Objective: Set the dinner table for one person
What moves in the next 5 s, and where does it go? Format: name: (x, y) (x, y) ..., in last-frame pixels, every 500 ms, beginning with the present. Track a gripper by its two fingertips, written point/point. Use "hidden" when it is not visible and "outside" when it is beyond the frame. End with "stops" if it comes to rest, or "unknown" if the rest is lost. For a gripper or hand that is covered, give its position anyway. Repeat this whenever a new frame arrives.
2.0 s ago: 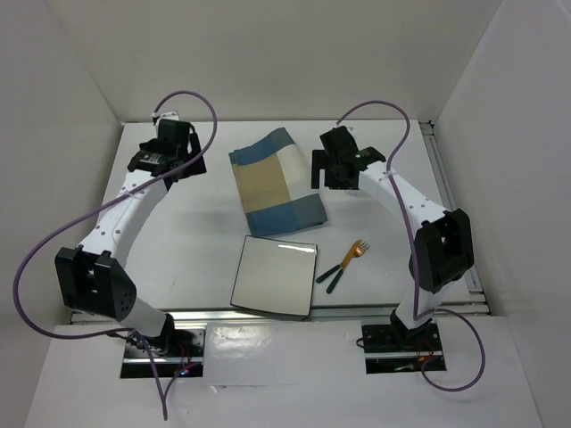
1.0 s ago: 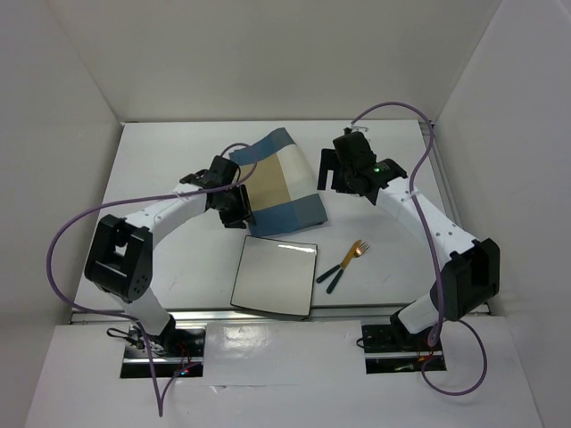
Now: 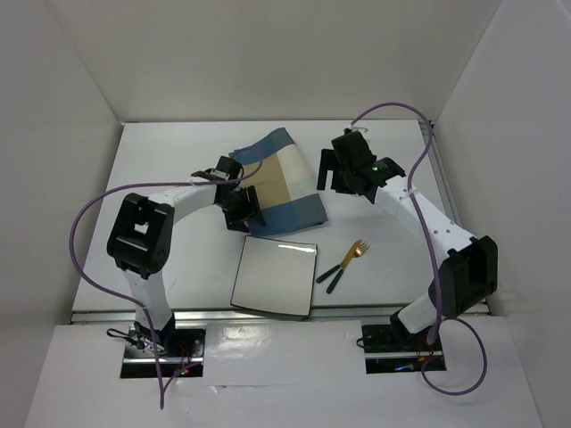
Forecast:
blue and tan cloth placemat: (277, 183) (278, 182) (279, 182) (287, 180) (284, 178) (280, 178) (268, 154) (251, 111) (250, 136) (259, 177) (263, 188)
robot's left gripper: (247, 230)/(264, 224) (248, 233)/(264, 227) (257, 225)/(258, 224) (264, 187)/(265, 186) (270, 142)/(271, 141) (260, 139)/(261, 138) (240, 124)/(241, 124) (182, 85)/(183, 84) (186, 158)/(187, 157) (162, 203)/(175, 190) (188, 236)/(200, 224)
robot's right gripper: (323, 184)/(353, 187) (322, 184)/(353, 187) (322, 185)/(352, 188) (316, 190)/(346, 193) (302, 221)/(328, 224) (288, 215)/(306, 220) (286, 182)/(286, 182) (304, 70)/(304, 70) (299, 173)/(315, 166) (296, 221)/(318, 213) (315, 188)/(330, 196)

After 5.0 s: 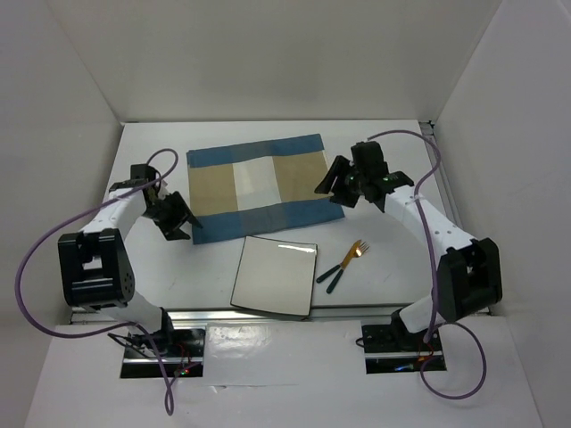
clear drinking glass: hidden hidden hidden (358, 178) (358, 178) (358, 178) (358, 178) (363, 177) (393, 169) (398, 165) hidden
robot's left gripper: (188, 237)/(201, 226) (192, 207)/(205, 197) (203, 206)/(216, 198) (203, 184)/(217, 177) (196, 194)/(210, 186) (197, 195)/(212, 187) (198, 195)/(212, 187) (198, 196)/(212, 188) (198, 195)/(212, 187) (197, 193)/(211, 185) (182, 218)/(197, 207)
robot's right gripper: (315, 190)/(330, 199) (289, 177)/(307, 178) (308, 188)/(325, 188) (308, 146)/(326, 146) (318, 171)/(336, 170) (370, 147)/(390, 153) (364, 170)/(380, 175) (372, 176)/(373, 177) (407, 167)/(410, 168) (393, 150)/(417, 162) (334, 179)/(343, 181)

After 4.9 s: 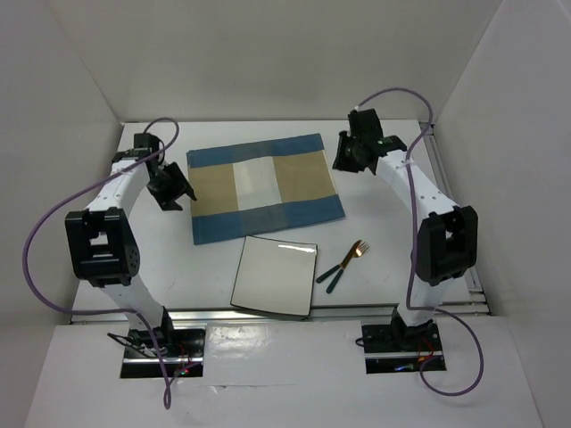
blue and tan cloth placemat: (263, 188) (263, 188) (263, 188) (269, 191) (276, 196) stops
clear drinking glass: hidden (399, 165) (399, 165) (399, 165) (399, 165) (399, 165) hidden (399, 165) (398, 165) (392, 164) (370, 155)
robot's left gripper: (181, 209)/(195, 199) (179, 243)/(196, 229) (179, 244)/(194, 230) (181, 230)/(195, 217) (199, 226)/(215, 216) (207, 219)/(223, 210) (210, 200)/(227, 193) (214, 206)/(232, 200) (212, 203)/(230, 198) stops
robot's right gripper: (335, 167)/(340, 168) (332, 202)/(348, 211) (333, 213)/(342, 220) (343, 226)/(343, 226) (349, 236)/(349, 236) (344, 228)/(362, 242) (359, 167)/(367, 171) (405, 141)/(421, 152) (404, 161)/(415, 170) (410, 168)/(411, 169) (373, 143)/(374, 143)

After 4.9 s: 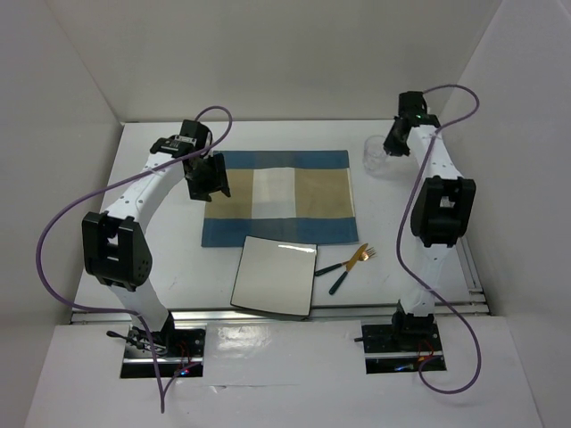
clear drinking glass: (377, 155) (338, 152) stops
square white plate: (275, 276) (275, 276) (275, 276) (275, 276) (275, 276) (275, 276) (275, 276) (275, 276) (278, 276) (283, 268) (287, 276)
robot's left gripper: (210, 200)/(229, 195) (209, 202)/(228, 197) (207, 211)/(228, 206) (208, 217)/(230, 213) (211, 249)/(233, 246) (219, 280)/(241, 276) (220, 300)/(242, 293) (234, 299)/(250, 293) (240, 298)/(246, 295) (245, 281)/(248, 280) (249, 276)/(251, 276)
robot's right gripper: (388, 152)/(390, 153) (347, 147)/(349, 147) (349, 152)/(351, 153) (337, 150)/(360, 156) (339, 130)/(367, 138) (337, 229)/(365, 237) (337, 232)/(364, 241) (333, 236)/(361, 242) (332, 233)/(360, 238) (332, 232)/(361, 238) (332, 228)/(360, 234)

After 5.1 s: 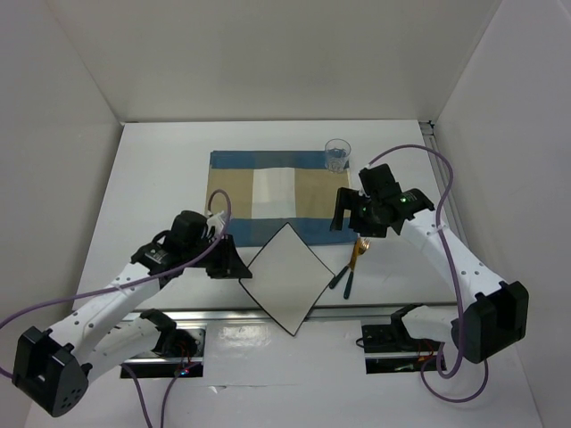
square white plate: (288, 278) (279, 253) (275, 219) (272, 187) (277, 182) (280, 185) (280, 190) stops
robot's left gripper: (249, 274)/(251, 274) (241, 253)/(243, 252) (235, 225)/(237, 224) (237, 201)/(238, 199) (246, 198)/(246, 195) (249, 197)/(249, 195) (250, 202)/(250, 200) (251, 207)/(252, 204) (251, 214)/(254, 205) (247, 212)/(261, 196) (236, 210)/(254, 196)
robot's right gripper: (332, 228)/(360, 233) (332, 227)/(361, 232) (334, 221)/(363, 225) (334, 218)/(363, 222) (333, 211)/(362, 216) (333, 210)/(362, 214) (333, 209)/(362, 214) (333, 209)/(362, 214) (333, 209)/(362, 214) (333, 210)/(362, 216) (338, 247)/(364, 256)

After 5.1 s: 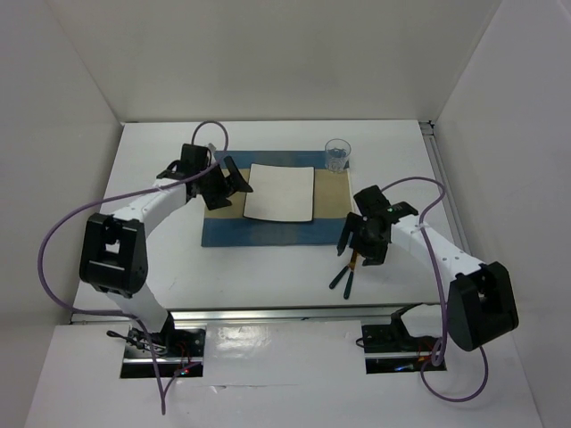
gold knife with dark handle: (352, 267) (352, 267) (352, 267) (351, 258) (335, 209) (332, 201) stops
robot's left gripper: (231, 203)/(251, 190) (222, 198)/(245, 188) (223, 200)/(246, 191) (225, 200)/(247, 190) (226, 197)/(248, 187) (223, 193)/(245, 185) (222, 194)/(245, 185) (224, 195)/(247, 189) (298, 250)/(314, 262) (328, 272)/(340, 287) (331, 268)/(342, 281)
robot's right gripper: (340, 253)/(364, 263) (347, 275)/(357, 280) (346, 280)/(353, 284) (348, 273)/(353, 275) (328, 214)/(332, 215) (332, 210)/(336, 210) (331, 212)/(337, 212) (327, 204)/(342, 205) (360, 171)/(380, 179) (367, 162)/(389, 172) (372, 162)/(394, 172)

